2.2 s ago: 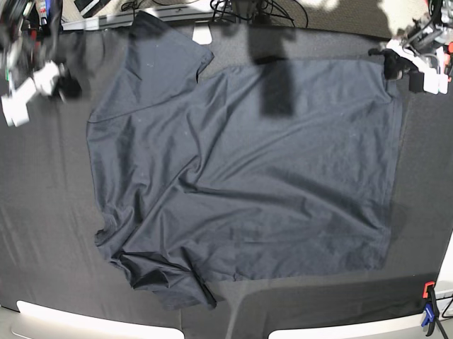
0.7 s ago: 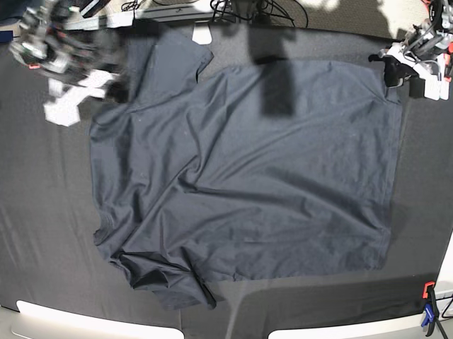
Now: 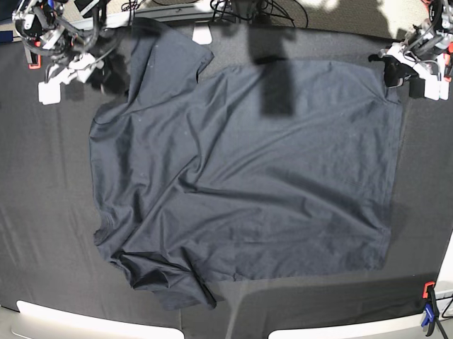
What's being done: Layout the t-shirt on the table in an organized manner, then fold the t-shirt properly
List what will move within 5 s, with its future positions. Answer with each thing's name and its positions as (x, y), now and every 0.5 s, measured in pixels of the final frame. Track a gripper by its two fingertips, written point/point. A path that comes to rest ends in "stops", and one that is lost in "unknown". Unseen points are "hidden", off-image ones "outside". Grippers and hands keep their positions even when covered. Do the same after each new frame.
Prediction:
dark grey t-shirt: (236, 167) (236, 167) (236, 167) (235, 167) (231, 165) (227, 164) (223, 160) (219, 163) (218, 183) (223, 188) (224, 188)
robot's left gripper: (390, 88)/(389, 88) (390, 88)/(389, 88) (390, 88)/(389, 88) (390, 88)/(389, 88) (390, 88)/(389, 88) (393, 88)/(393, 88) (418, 76)/(418, 76) (422, 87)/(421, 87) (429, 135)/(429, 135) (408, 149)/(408, 149) (417, 148)/(403, 151)
robot's right gripper: (115, 93)/(104, 91) (139, 96)/(126, 97) (151, 97)/(136, 96) (138, 100)/(124, 97) (126, 100)/(114, 97) (102, 99)/(101, 99) (73, 69)/(72, 69) (76, 85)/(76, 85) (74, 144)/(73, 144) (102, 166)/(102, 166) (100, 164)/(87, 164)

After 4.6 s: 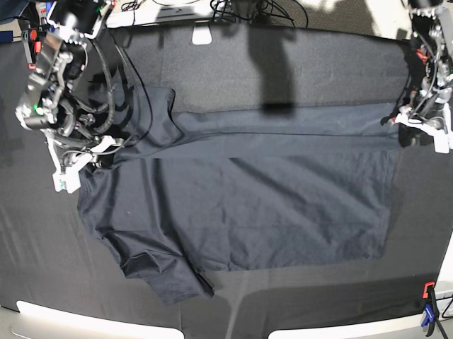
robot's left gripper: (406, 149)/(406, 149) (422, 149)/(406, 151) (422, 156)/(404, 155) (411, 148)/(393, 148) (411, 148)/(393, 148) (412, 150)/(394, 150) (411, 146)/(393, 146) (409, 135)/(392, 135) stops
robot's right gripper: (105, 167)/(105, 167) (88, 166)/(75, 166) (76, 121)/(63, 122) (91, 88)/(79, 87) (94, 101)/(86, 99) (81, 135)/(81, 135) (117, 215)/(116, 215) (131, 256)/(130, 256) (133, 214)/(133, 214) (158, 171)/(158, 171) (186, 154)/(185, 154)

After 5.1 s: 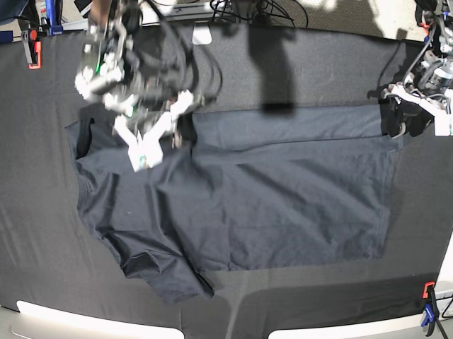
robot's left gripper: (410, 137)/(393, 137) (411, 139)/(394, 139) (411, 139)/(394, 139) (404, 126)/(389, 113) (396, 115)/(385, 99) (400, 112)/(391, 97) (399, 128)/(390, 113) (395, 122)/(395, 122) (392, 121)/(391, 120) (388, 118)/(387, 118) (388, 118)/(387, 118)
robot's right gripper: (186, 146)/(185, 146) (216, 117)/(206, 122) (131, 146)/(119, 150) (89, 148)/(77, 153) (89, 149)/(77, 153) (89, 149)/(77, 153) (89, 149)/(77, 153) (89, 149)/(78, 153) (94, 112)/(84, 122) (82, 122)/(72, 131) (91, 121)/(81, 132)

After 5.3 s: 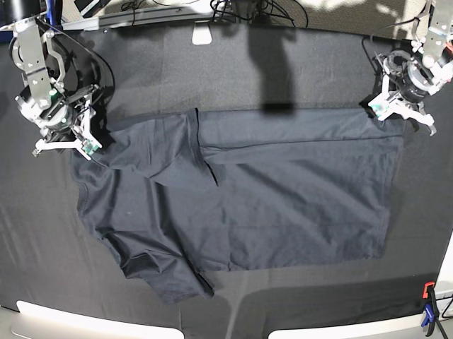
dark grey t-shirt: (228, 194) (229, 188) (235, 172) (237, 167) (237, 167) (237, 167) (235, 162) (229, 149) (223, 136) (226, 139) (230, 145)
robot's left gripper: (388, 118)/(388, 118) (387, 103)/(386, 103) (413, 80)/(413, 79) (412, 73)/(412, 72) (412, 73)/(412, 72) (414, 80)/(414, 79) (415, 79)/(414, 78) (414, 71)/(414, 70) (432, 68)/(418, 53) (434, 93)/(419, 80) (427, 183)/(412, 182)
robot's right gripper: (88, 129)/(79, 140) (69, 119)/(68, 120) (46, 92)/(46, 93) (59, 118)/(59, 118) (77, 102)/(59, 122) (97, 100)/(83, 119) (86, 102)/(85, 103) (66, 75)/(66, 75) (74, 47)/(66, 57) (57, 111)/(47, 120) (58, 184)/(40, 189)

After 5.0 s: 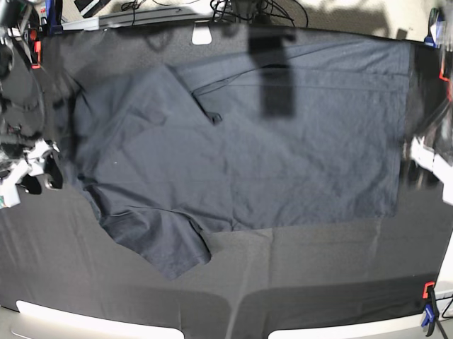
robot's left gripper: (427, 183)/(412, 182) (425, 201)/(412, 203) (425, 200)/(412, 202) (410, 204)/(396, 206) stops
robot's right gripper: (58, 184)/(40, 189) (62, 177)/(45, 183) (52, 130)/(31, 145) (54, 98)/(31, 111) (35, 112)/(17, 117) (79, 133)/(63, 138) (70, 140)/(69, 140) (67, 127)/(51, 135) (91, 124)/(76, 130) (83, 143)/(82, 143) (71, 112)/(70, 112)

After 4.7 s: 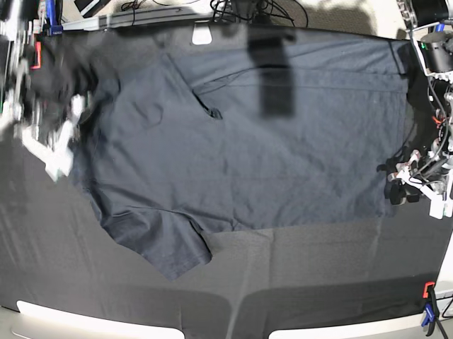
robot's left gripper: (407, 203)/(394, 204) (407, 203)/(394, 204) (407, 203)/(394, 204) (407, 203)/(394, 204) (413, 202)/(399, 203) (398, 213)/(386, 217) (379, 204)/(377, 204) (377, 203)/(377, 203) (378, 203)/(377, 203) (378, 204)/(377, 204) (376, 214)/(376, 214)
robot's right gripper: (84, 135)/(83, 135) (62, 106)/(61, 106) (66, 61)/(65, 61) (70, 59)/(59, 66) (68, 142)/(57, 148) (70, 148)/(58, 154) (71, 161)/(59, 166) (102, 225)/(79, 233) (89, 237)/(70, 237) (107, 216)/(88, 216) (100, 215)/(99, 216)

